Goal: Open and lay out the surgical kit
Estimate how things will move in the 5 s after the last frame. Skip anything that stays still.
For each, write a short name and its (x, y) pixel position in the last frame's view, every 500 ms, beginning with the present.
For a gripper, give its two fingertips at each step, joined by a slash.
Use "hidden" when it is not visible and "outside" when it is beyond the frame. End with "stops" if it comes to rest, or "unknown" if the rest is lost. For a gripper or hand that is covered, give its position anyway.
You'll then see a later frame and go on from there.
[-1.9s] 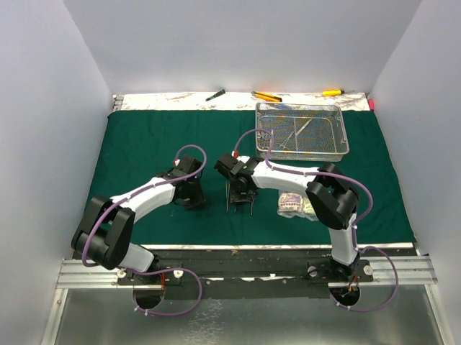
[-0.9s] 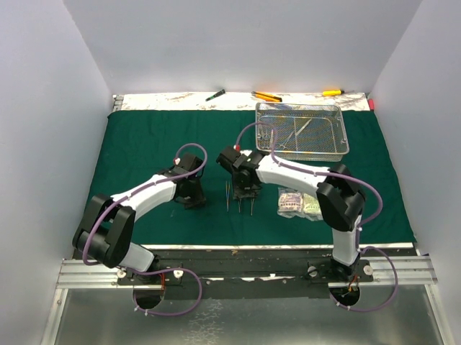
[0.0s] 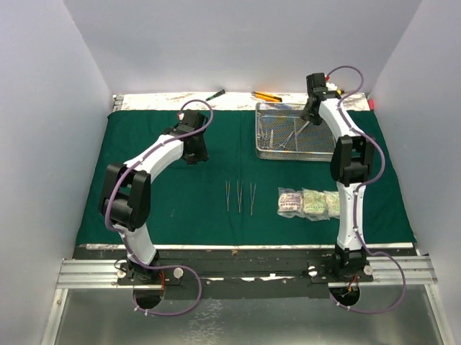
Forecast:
steel tweezers: (303, 127) (303, 127) (305, 127) (307, 109) (253, 137) (242, 139) (231, 141) (228, 141) (225, 142) (214, 170) (211, 188)
robot's left gripper: (197, 161)/(204, 160) (193, 160)/(200, 158) (194, 161)/(201, 159) (199, 147)/(209, 145) (225, 138)/(235, 136) (230, 142)/(235, 140) (221, 140)/(229, 137) (226, 143)/(229, 142) (227, 143)/(227, 143) (215, 175)/(215, 175) (211, 191)/(211, 191)
robot's right gripper: (306, 120)/(313, 123) (305, 119)/(311, 121) (311, 122)/(311, 122) (312, 102)/(312, 102) (254, 126)/(254, 126) (234, 128)/(234, 128) (231, 131)/(231, 131) (227, 131)/(227, 131) (224, 130)/(228, 132) (237, 140)/(251, 145) (260, 155)/(275, 161)

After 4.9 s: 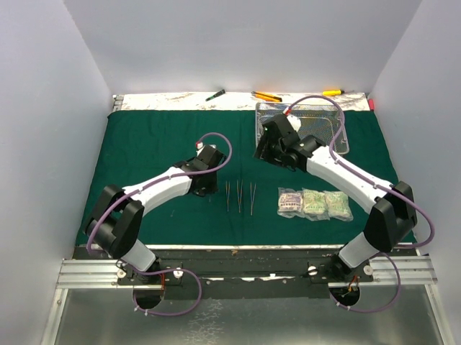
ring-handled steel forceps: hidden hidden hidden hidden (286, 142) (286, 142) (286, 141) (287, 136) (289, 127) (275, 130) (239, 151)
robot's left gripper: (212, 190)/(212, 190) (213, 197)/(213, 197) (216, 198)/(216, 198) (209, 200)/(219, 199) (212, 170)/(223, 169) (206, 156)/(217, 155) (206, 153)/(216, 152) (206, 148)/(216, 147) (208, 142)/(218, 141) (215, 134)/(228, 133) (191, 139)/(206, 136)
robot's right gripper: (257, 154)/(272, 159) (263, 158)/(278, 164) (264, 161)/(279, 166) (267, 160)/(282, 165) (284, 135)/(296, 139) (286, 131)/(293, 133) (288, 139)/(291, 141) (289, 142)/(289, 142) (292, 136)/(292, 136) (292, 118)/(292, 118) (253, 126)/(253, 126)

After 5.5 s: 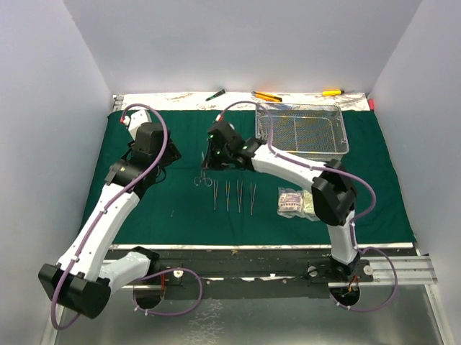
ring-handled steel forceps: (203, 172) (199, 189) (198, 194) stops
steel surgical scissors: (263, 131) (263, 131) (263, 131) (263, 131) (263, 131) (263, 131) (264, 132) (264, 133) (270, 135) (276, 137) (275, 135)
robot's left gripper: (158, 156)/(174, 149) (157, 163)/(173, 155) (158, 170)/(174, 162) (159, 169)/(175, 162) (172, 154)/(187, 148) (185, 136)/(200, 131) stops
robot's right gripper: (204, 167)/(204, 167) (197, 186)/(197, 186) (198, 192)/(199, 192) (193, 177)/(201, 177) (269, 111)/(276, 114) (267, 123)/(271, 124) (266, 129)/(270, 129) (266, 135)/(268, 135) (273, 138)/(273, 138) (280, 132)/(280, 132) (281, 135)/(282, 135)

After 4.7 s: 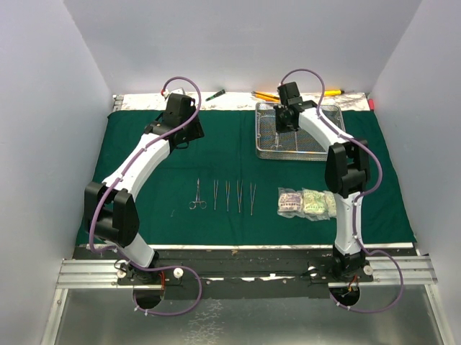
steel surgical scissors: (277, 137) (274, 134) (273, 132) (274, 131) (273, 128) (273, 126) (274, 116) (239, 133) (194, 172) (188, 182) (183, 192)
robot's left gripper: (184, 136)/(199, 132) (185, 136)/(199, 132) (184, 136)/(199, 132) (183, 137)/(198, 133) (182, 137)/(197, 133) (186, 136)/(200, 132) (203, 128)/(216, 125) (179, 137)/(193, 132) (134, 148)/(149, 139) (128, 158)/(144, 148) (128, 163)/(144, 152)
robot's right gripper: (280, 131)/(280, 131) (280, 136)/(283, 136) (274, 133)/(278, 133) (271, 132)/(274, 132) (272, 133)/(272, 133) (273, 131)/(273, 131) (275, 116)/(275, 116) (246, 125)/(246, 125) (191, 173)/(191, 173) (181, 187)/(181, 187) (181, 196)/(182, 196)

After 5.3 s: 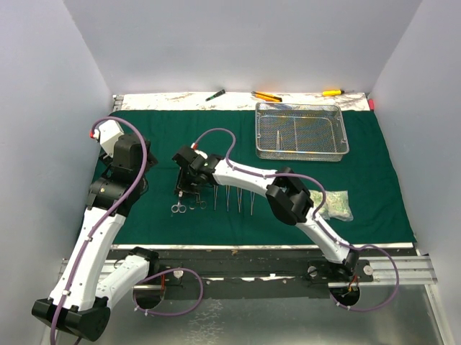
steel needle holder: (282, 141) (282, 141) (282, 141) (282, 141) (282, 141) (285, 141) (289, 142) (292, 142) (293, 141) (295, 136) (295, 121)
robot's left gripper: (128, 163)/(144, 153) (132, 157)/(149, 148) (148, 144)/(164, 136) (160, 137)/(175, 131) (161, 134)/(177, 128) (161, 134)/(177, 128) (161, 134)/(177, 128) (162, 134)/(177, 129) (163, 135)/(178, 130) (163, 137)/(179, 131) (166, 140)/(181, 135)
robot's right gripper: (175, 193)/(182, 195) (209, 135)/(218, 137) (284, 127)/(292, 129) (284, 142)/(290, 142) (282, 144)/(287, 144) (286, 143)/(289, 143) (285, 142)/(289, 142) (286, 142)/(290, 141) (288, 141)/(288, 141) (295, 134)/(295, 134) (294, 115)/(294, 115)

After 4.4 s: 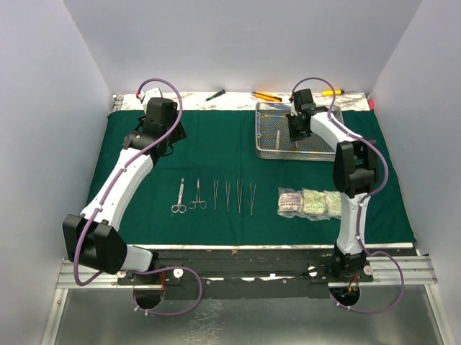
steel needle holder: (295, 139) (295, 124) (262, 121) (185, 161) (160, 186) (161, 195) (161, 198) stops
robot's left gripper: (163, 136)/(178, 130) (166, 139)/(181, 134) (160, 145)/(176, 139) (131, 156)/(147, 147) (120, 173)/(137, 163) (120, 177)/(136, 166) (120, 177)/(136, 167) (122, 166)/(139, 156) (133, 153)/(149, 143) (138, 149)/(154, 140) (141, 149)/(157, 140)
robot's right gripper: (293, 139)/(293, 139) (296, 116)/(296, 116) (265, 116)/(265, 116) (187, 157)/(187, 157) (162, 182)/(162, 182) (162, 195)/(162, 195) (156, 191)/(163, 193) (206, 124)/(218, 126) (276, 119)/(289, 121) (279, 141)/(286, 142) (276, 148)/(281, 148)

